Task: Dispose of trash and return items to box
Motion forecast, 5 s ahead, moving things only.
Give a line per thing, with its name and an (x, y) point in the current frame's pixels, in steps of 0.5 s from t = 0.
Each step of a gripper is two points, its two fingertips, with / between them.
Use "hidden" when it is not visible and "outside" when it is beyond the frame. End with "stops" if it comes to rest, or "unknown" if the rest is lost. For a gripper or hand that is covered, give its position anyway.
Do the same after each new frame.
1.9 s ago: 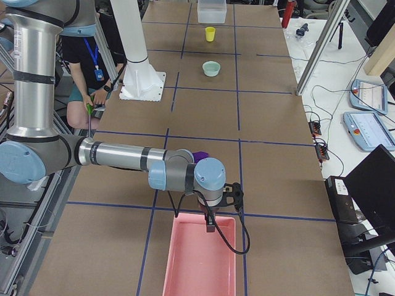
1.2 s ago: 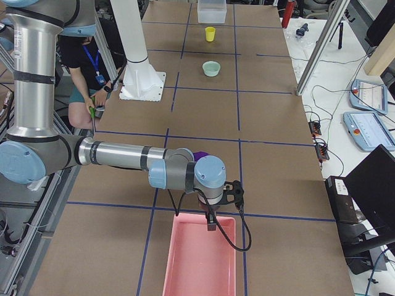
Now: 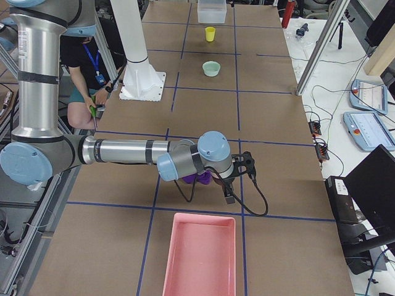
yellow cup: (210, 34) (210, 34) (210, 34) (210, 34) (210, 34) (211, 29) (212, 20) (214, 11) (216, 3) (211, 4) (207, 7)
robot's left gripper: (238, 5)/(232, 10) (232, 14)/(225, 19) (221, 24)/(218, 28) (216, 27)/(212, 31) (213, 30)/(211, 32) (212, 31)/(212, 31) (213, 21)/(213, 21) outside outside (213, 2)/(213, 2) (208, 8)/(208, 8)
robot's right gripper: (227, 177)/(232, 199) (225, 177)/(230, 199) (224, 178)/(229, 200) (224, 178)/(228, 200) (224, 179)/(228, 200) (224, 179)/(228, 200) (226, 174)/(232, 195) (227, 168)/(235, 187) stops

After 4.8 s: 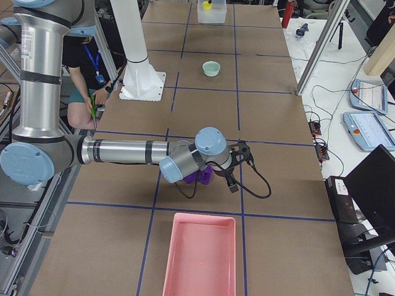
purple cloth: (193, 168) (193, 168) (193, 168) (193, 168) (193, 168) (193, 168) (196, 174) (199, 179) (203, 186) (207, 199) (204, 227)
robot's left gripper: (209, 7)/(209, 7) (208, 8)/(208, 9) (210, 8)/(208, 9) (220, 2)/(214, 5) outside/(220, 3) stops
robot's right gripper: (226, 169)/(235, 188) (226, 169)/(234, 189) (226, 169)/(234, 188) (224, 148)/(231, 166) (205, 147)/(207, 164) (200, 157)/(200, 171) (199, 167)/(199, 172) (202, 171)/(202, 172) (209, 176)/(209, 177) (218, 206)/(219, 207) (209, 234)/(212, 241)

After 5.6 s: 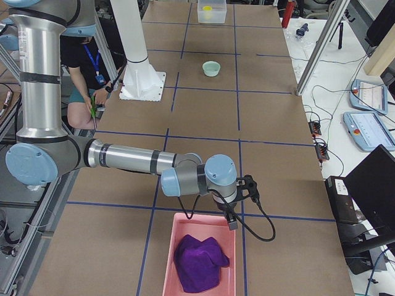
pale green bowl: (211, 68) (211, 68) (211, 68) (211, 68) (213, 63) (218, 50) (223, 36) hidden hidden hidden (208, 1)
robot's left gripper: outside/(229, 4) (225, 20)/(222, 24) (210, 45)/(211, 49) (206, 60)/(208, 64) (207, 64)/(208, 67) (208, 63)/(208, 63) (223, 35)/(223, 36) (231, 4)/(231, 4) outside outside (211, 1)/(211, 1)
robot's right gripper: (225, 201)/(233, 223) (226, 195)/(233, 216) (225, 194)/(233, 216) (223, 196)/(230, 217) (222, 196)/(230, 217) (222, 196)/(230, 217) (223, 195)/(230, 216) (226, 187)/(231, 209) (225, 170)/(228, 191) (222, 160)/(226, 181) (222, 161)/(225, 182)

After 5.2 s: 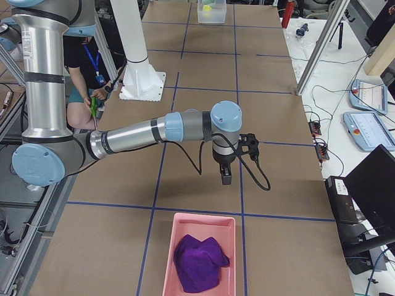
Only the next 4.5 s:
robot's left gripper: (212, 0)/(211, 1) outside outside outside outside outside outside outside stops
robot's right gripper: (222, 161)/(225, 182) (221, 161)/(225, 182) (221, 162)/(224, 183) (221, 162)/(225, 183) (220, 163)/(223, 184) (216, 168)/(218, 189) (213, 173)/(214, 195) (209, 176)/(209, 197) stops

